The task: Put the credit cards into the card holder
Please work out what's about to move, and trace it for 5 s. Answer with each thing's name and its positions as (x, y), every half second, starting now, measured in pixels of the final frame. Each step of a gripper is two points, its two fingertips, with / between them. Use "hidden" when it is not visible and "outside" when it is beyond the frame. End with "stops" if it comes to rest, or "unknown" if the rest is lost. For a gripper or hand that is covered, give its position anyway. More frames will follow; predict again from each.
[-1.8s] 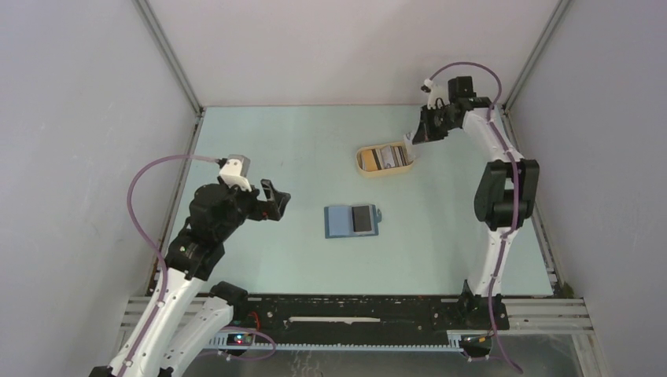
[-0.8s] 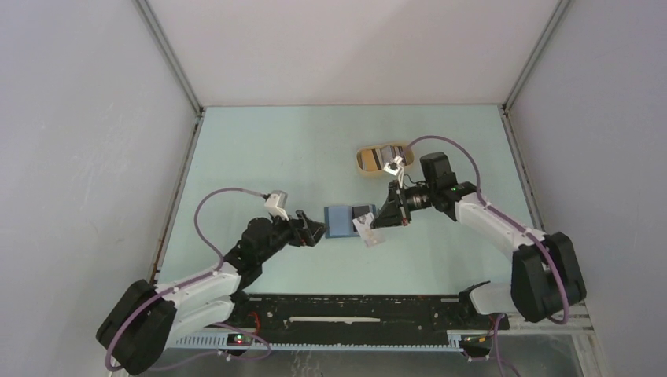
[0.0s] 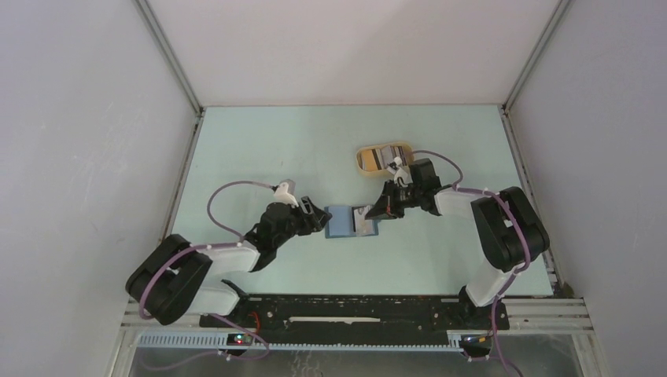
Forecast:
blue card holder: (351, 221) (354, 221) (365, 220) (369, 220) (372, 221) stops
silver credit card: (364, 220) (364, 222) (372, 218) (375, 218) (379, 217) (380, 212) (381, 210) (380, 213) (378, 216) stops
robot's left gripper: (316, 217)/(330, 214) (327, 219)/(339, 216) (338, 218)/(346, 216) (344, 220)/(349, 220) (344, 222)/(350, 221) (347, 225)/(352, 224) stops
robot's right gripper: (366, 217)/(366, 217) (366, 218)/(366, 218) (375, 214)/(375, 214) (379, 214)/(379, 214) (380, 210)/(380, 210) (381, 207)/(381, 207) (384, 207)/(384, 207) (381, 210)/(381, 210) (381, 214)/(381, 214) (379, 218)/(379, 218) (377, 219)/(377, 219)

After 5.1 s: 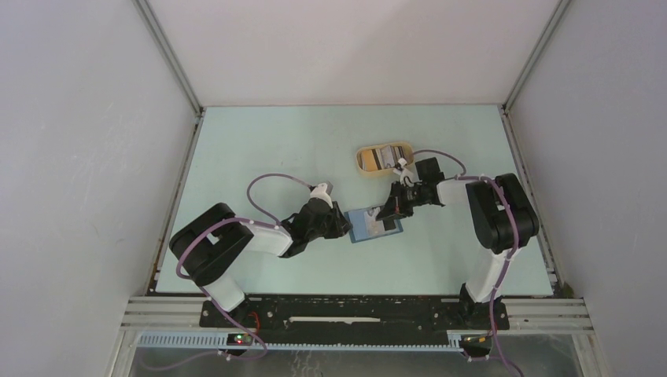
robot's right gripper: (376, 218)/(376, 218) (371, 218)/(371, 218) (370, 219)/(370, 219) (366, 220)/(371, 220) (364, 221)/(372, 220) (365, 222)/(373, 220) (361, 225)/(369, 223) (361, 227)/(372, 222) (364, 228)/(374, 221) (365, 223)/(371, 214) (371, 213)/(373, 210)

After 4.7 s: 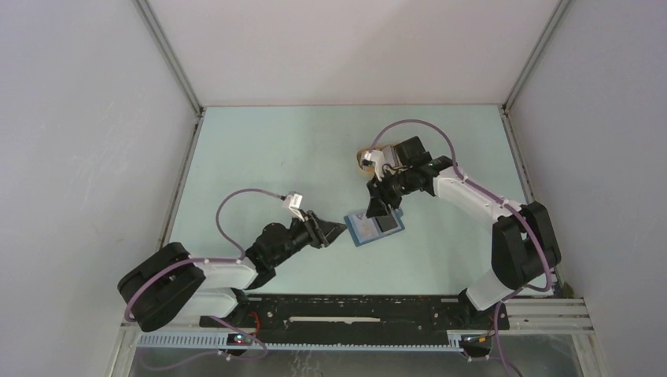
silver credit card: (366, 226) (366, 226) (366, 225) (366, 225) (366, 224) (369, 222) (374, 220) (377, 219) stops
robot's left gripper: (339, 224)/(345, 225) (353, 230)/(358, 229) (356, 229)/(361, 227) (357, 230)/(363, 227) (357, 229)/(363, 226) (361, 227)/(367, 224) (365, 220)/(371, 218) (368, 217)/(374, 215) (369, 216)/(375, 214) (373, 214)/(378, 212) (378, 209)/(384, 208)
robot's right gripper: (367, 215)/(371, 208) (372, 218)/(373, 217) (372, 221)/(372, 221) (373, 223)/(373, 223) (372, 223)/(372, 223) (374, 220)/(375, 220) (379, 214)/(380, 213) (383, 208)/(385, 208) (382, 217)/(382, 217) stops

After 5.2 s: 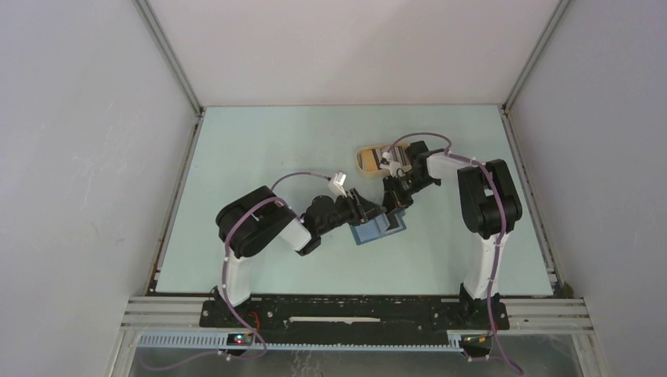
robot's left gripper: (380, 210)/(385, 208) (372, 204)/(378, 203) (343, 155)/(365, 163) (318, 104)/(346, 113) (328, 125)/(354, 139) (329, 133)/(354, 147) stops
robot's right gripper: (381, 216)/(382, 216) (406, 183)/(408, 183) (404, 162)/(419, 145) (387, 132)/(402, 128) (385, 149)/(404, 149) (385, 147)/(406, 150) (383, 148)/(404, 153) (380, 153)/(399, 158) (384, 149)/(398, 155) (390, 148)/(400, 153) (397, 151)/(399, 152)

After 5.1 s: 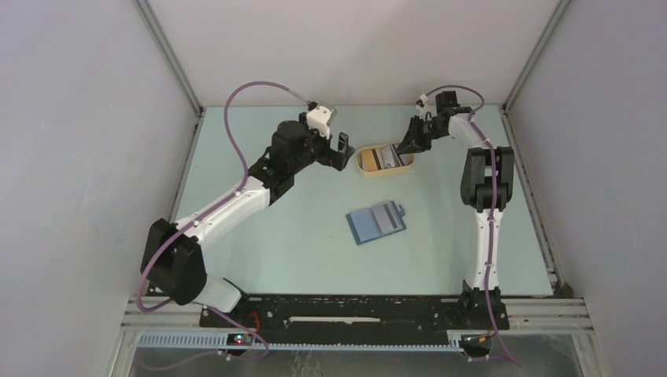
silver credit card: (399, 155) (400, 155) (399, 156) (399, 156) (399, 156) (400, 156) (402, 155) (406, 154) (409, 153) (413, 144) (398, 192)
robot's left gripper: (328, 135)/(353, 149) (328, 136)/(353, 150) (328, 137)/(353, 150) (329, 138)/(353, 151) (329, 139)/(353, 153) (329, 139)/(353, 153) (329, 139)/(353, 153) (329, 139)/(353, 153) (329, 139)/(353, 153) (335, 152)/(355, 164) (345, 201)/(354, 217)
robot's right gripper: (397, 152)/(399, 152) (396, 152)/(402, 154) (389, 152)/(402, 155) (391, 152)/(404, 155) (393, 153)/(403, 154) (395, 152)/(403, 153) (398, 149)/(404, 150) (407, 147)/(408, 147) (409, 145)/(409, 145) (410, 131)/(410, 131) (399, 182)/(399, 182)

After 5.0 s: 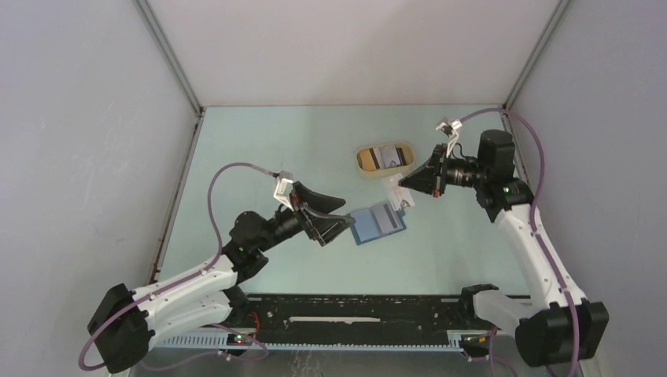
silver credit card: (398, 193) (384, 211) (376, 217) (374, 217) (372, 216) (367, 215) stops
robot's left gripper: (345, 200)/(354, 216) (353, 198)/(361, 209) (356, 198)/(360, 207) (355, 200)/(356, 208) (364, 209)/(364, 211) (358, 205)/(358, 205) stops
robot's right gripper: (399, 181)/(399, 181) (380, 202)/(380, 202) (377, 206)/(377, 206) (377, 205)/(377, 205) (372, 208)/(372, 208) (379, 206)/(380, 196) (397, 202)/(407, 198) (395, 209)/(407, 206) (395, 210)/(408, 207) stops

